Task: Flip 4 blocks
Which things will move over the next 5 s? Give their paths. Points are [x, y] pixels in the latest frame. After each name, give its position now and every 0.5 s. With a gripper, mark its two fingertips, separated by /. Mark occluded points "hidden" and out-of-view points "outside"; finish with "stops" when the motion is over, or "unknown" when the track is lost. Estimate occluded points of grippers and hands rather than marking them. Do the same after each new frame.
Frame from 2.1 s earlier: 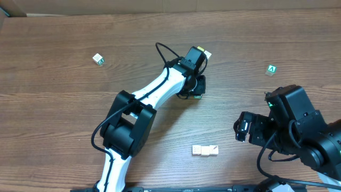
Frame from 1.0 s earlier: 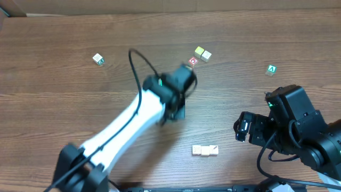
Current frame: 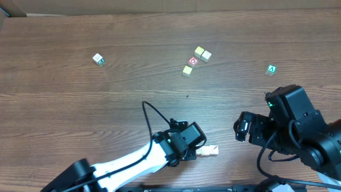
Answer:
robot's left gripper: [185, 151]/[187, 150] [185, 151]/[188, 151] [185, 150]/[187, 150] [183, 150]/[188, 149] [182, 147]/[190, 146] [176, 148]/[176, 148] [177, 155]/[177, 155] [180, 150]/[180, 150] [181, 149]/[181, 149] [171, 150]/[171, 150] [169, 151]/[169, 151]
robot's right gripper: [236, 126]/[268, 135] [235, 127]/[267, 135] [235, 127]/[266, 135] [235, 127]/[266, 135] [235, 127]/[266, 135] [235, 127]/[266, 135] [235, 127]/[266, 135] [234, 127]/[266, 135] [233, 128]/[265, 136] [233, 127]/[265, 136] [237, 139]/[249, 144]

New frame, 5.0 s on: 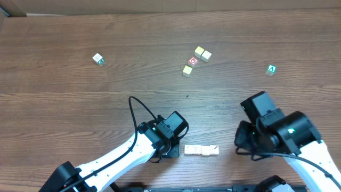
wooden block with hammer picture: [214, 150] [214, 150] [214, 150] [214, 150] [214, 150] [214, 150] [215, 150] [213, 152] [211, 153] stops
robot's left gripper: [169, 151]/[169, 151] [169, 151]/[169, 151] [172, 149]/[172, 149] [171, 148]/[171, 148] [170, 146]/[170, 146] [177, 148]/[177, 148] [182, 150]/[182, 150] [181, 148]/[181, 148] [180, 147]/[180, 147] [179, 146]/[179, 146] [176, 142]/[176, 142]
robot's right gripper: [237, 139]/[249, 144] [230, 152]/[230, 152] [224, 150]/[224, 150] [227, 149]/[227, 149] [222, 149]/[222, 149] [220, 151]/[220, 151] [220, 151]/[220, 151] [219, 154]/[219, 154] [217, 155]/[217, 155] [216, 156]/[216, 156] [215, 157]/[215, 157]

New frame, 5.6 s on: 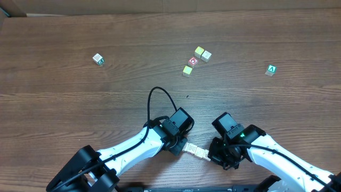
wooden block with green letter: [184, 146] [183, 145] [182, 145] [182, 145] [182, 145] [182, 144] [180, 143] [178, 142] stops
pale wooden picture block: [192, 149] [190, 148] [190, 148] [190, 148] [190, 148] [189, 147] [187, 146] [185, 146] [183, 147] stops
cream wooden block: [200, 153] [198, 152] [197, 152] [197, 152] [197, 152] [196, 152] [194, 151] [192, 150] [189, 152] stops
wooden block with hammer picture: [208, 155] [206, 155] [205, 155] [205, 155] [205, 155] [205, 155] [202, 155] [200, 154] [197, 156] [195, 157] [194, 158]
robot's left gripper: [175, 142]/[175, 142] [176, 141]/[176, 141] [177, 139]/[177, 139] [176, 139]/[176, 139] [176, 139]/[176, 139] [175, 138]/[175, 138] [173, 136]/[173, 136] [173, 135]/[173, 135] stops
robot's right gripper: [212, 161]/[212, 161] [211, 160]/[211, 161] [210, 161]/[210, 161] [209, 161]/[209, 161] [210, 162]/[210, 162] [209, 160]/[209, 160] [207, 159]/[207, 159] [204, 160]/[204, 160] [201, 163]/[201, 163] [200, 164]/[200, 164] [196, 165]/[196, 165]

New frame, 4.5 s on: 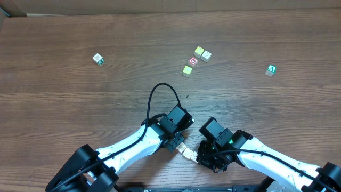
pale wooden picture block: [182, 148] [181, 147] [181, 146] [180, 145] [180, 144] [179, 143] stops
cream wooden block: [188, 154] [187, 153] [186, 153] [185, 151] [185, 150] [184, 150] [184, 150] [184, 149] stops
wooden block with hammer picture: [195, 157] [194, 158] [192, 158] [192, 157] [191, 156] [190, 156] [190, 156] [190, 155] [189, 154] stops
robot's left gripper: [172, 134]/[172, 134] [171, 134]/[171, 134] [172, 132]/[172, 133] [172, 131]/[172, 131] [168, 128]/[168, 128] stops
robot's right gripper: [200, 164]/[200, 164] [196, 165]/[196, 165] [196, 165]/[196, 165] [195, 164]/[195, 164] [195, 164]/[195, 164] [192, 165]/[192, 165] [192, 166]/[192, 166] [193, 164]/[193, 164] [191, 162]/[191, 162] stops

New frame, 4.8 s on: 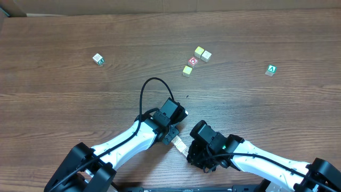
robot's left gripper: [167, 128]/[167, 128] [168, 127]/[168, 127] [169, 126]/[169, 126] [170, 126]/[170, 126] [170, 125]/[170, 125] [171, 125]/[171, 125] [172, 125]/[172, 125] [172, 124]/[172, 124] [169, 122]/[169, 122] stops

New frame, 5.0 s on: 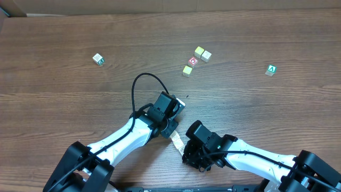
robot's left gripper: [169, 122]/[169, 122] [169, 122]/[169, 122] [170, 123]/[170, 123] [172, 123]/[172, 123] [174, 123]/[174, 124] [175, 123]/[175, 123] [176, 123]/[176, 124] stops
robot's right gripper: [184, 162]/[184, 162] [183, 163]/[183, 163] [181, 164]/[181, 164] [179, 166]/[179, 166] [177, 166]/[177, 166] stops

